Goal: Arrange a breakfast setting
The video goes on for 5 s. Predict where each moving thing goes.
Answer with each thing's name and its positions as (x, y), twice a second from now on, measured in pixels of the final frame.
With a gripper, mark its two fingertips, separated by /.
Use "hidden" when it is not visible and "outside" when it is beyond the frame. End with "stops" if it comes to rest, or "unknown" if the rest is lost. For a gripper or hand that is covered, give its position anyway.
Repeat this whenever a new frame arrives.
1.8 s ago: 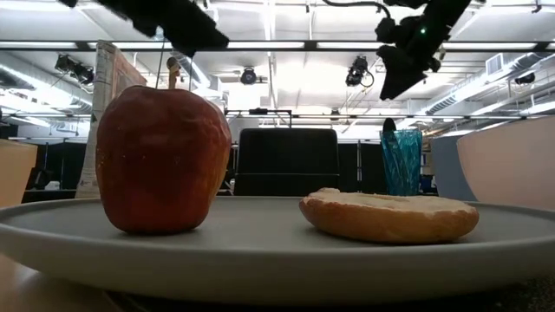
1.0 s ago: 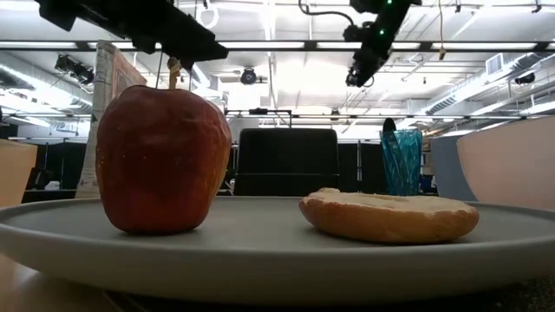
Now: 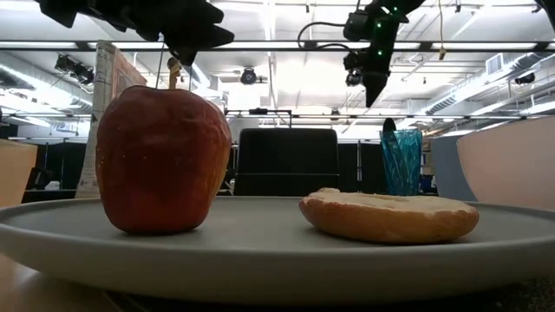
robot's left gripper: (230, 36)/(220, 17) (230, 45)/(221, 26) (228, 56)/(219, 40) (230, 53)/(221, 35) outside (255, 7)/outside outside outside (260, 9)/outside (259, 13)/(259, 1) (259, 14)/(259, 1)
robot's right gripper: (367, 105)/(368, 102) (368, 107)/(367, 104) (381, 109)/(379, 109) (383, 114)/(378, 112) (382, 113)/(376, 111) (381, 113)/(377, 110) (381, 112)/(376, 110) (382, 113)/(378, 110) (382, 113)/(376, 111) (388, 117)/(382, 115) (388, 129)/(382, 127)

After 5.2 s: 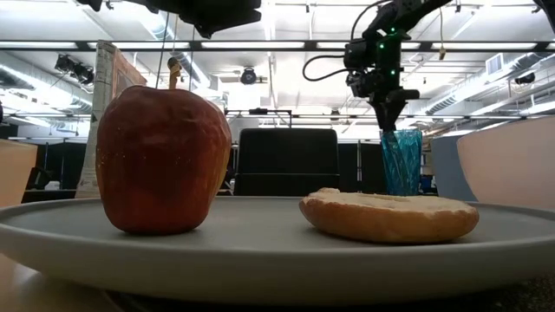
metal spoon: (397, 158) (397, 158) (395, 157) (393, 148) (389, 115) (385, 75) (385, 50) (398, 79) (391, 129) (413, 158) (425, 173)
translucent blue cup: (401, 168) (401, 168) (400, 168) (399, 168) (397, 169) (394, 169) stops
robot's left gripper: (259, 16)/(259, 4) (258, 22)/(257, 10) (258, 18)/(258, 4) (258, 20)/(256, 5) (240, 52)/(236, 39) (222, 53)/(214, 34) (208, 39)/(194, 13) (207, 39)/(194, 14) (206, 45)/(192, 22) (209, 50)/(196, 28) (209, 50)/(196, 28)
robot's right gripper: (388, 129)/(382, 127) (386, 129)/(381, 128) (386, 128)/(385, 128) (385, 116)/(384, 116) (386, 89)/(386, 89) (392, 45)/(392, 45) (386, 13)/(385, 14) (385, 54)/(384, 55) (375, 100)/(375, 101) (388, 132)/(388, 133) (395, 145)/(394, 146)

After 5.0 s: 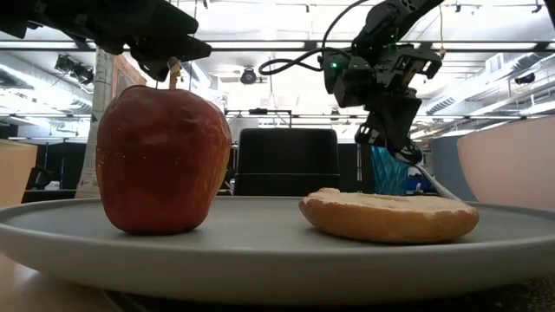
metal spoon: (425, 173) (433, 175) (441, 176) (442, 177) hidden hidden hidden hidden hidden hidden hidden
robot's left gripper: (209, 50)/(196, 28) (209, 50)/(196, 28) (209, 50)/(196, 28) (209, 50)/(196, 28) (209, 48)/(196, 26) (195, 48)/(182, 27) (173, 49)/(162, 30) (162, 55)/(155, 39) (153, 81)/(148, 69) (150, 69)/(149, 64) (142, 76)/(141, 73)
robot's right gripper: (395, 145)/(394, 146) (400, 152)/(399, 153) (408, 151)/(407, 152) (413, 149)/(409, 154) (409, 124)/(400, 138) (384, 72)/(375, 83) (393, 43)/(387, 52) (410, 6)/(405, 16) (432, 11)/(427, 22) (445, 17)/(440, 28) (432, 50)/(429, 59)

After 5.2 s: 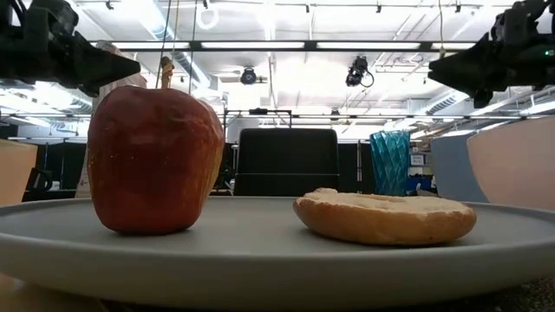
robot's left gripper: (140, 70)/(139, 69) (131, 45)/(130, 44) (131, 60)/(130, 60) stops

